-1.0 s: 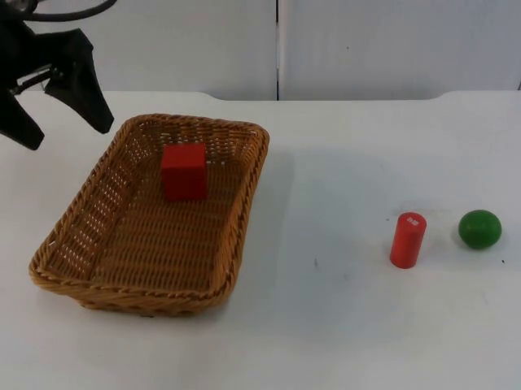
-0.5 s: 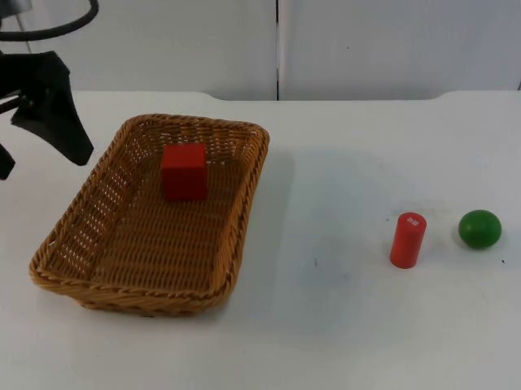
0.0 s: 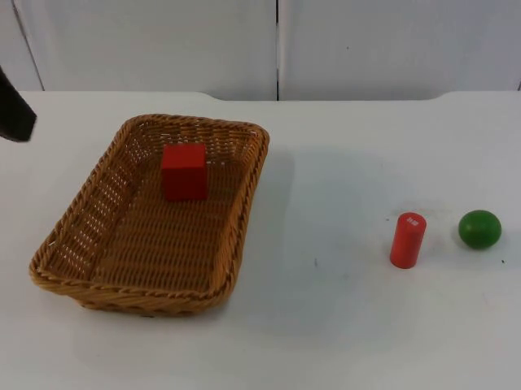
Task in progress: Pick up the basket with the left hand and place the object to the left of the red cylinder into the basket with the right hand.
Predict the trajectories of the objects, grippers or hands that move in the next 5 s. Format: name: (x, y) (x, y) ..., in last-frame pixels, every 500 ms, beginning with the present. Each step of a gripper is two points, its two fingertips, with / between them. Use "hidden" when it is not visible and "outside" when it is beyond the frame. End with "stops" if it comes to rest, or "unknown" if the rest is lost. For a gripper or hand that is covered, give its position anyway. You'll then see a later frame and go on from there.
robot's left gripper: outside/(10, 124) outside outside outside outside outside outside outside stops

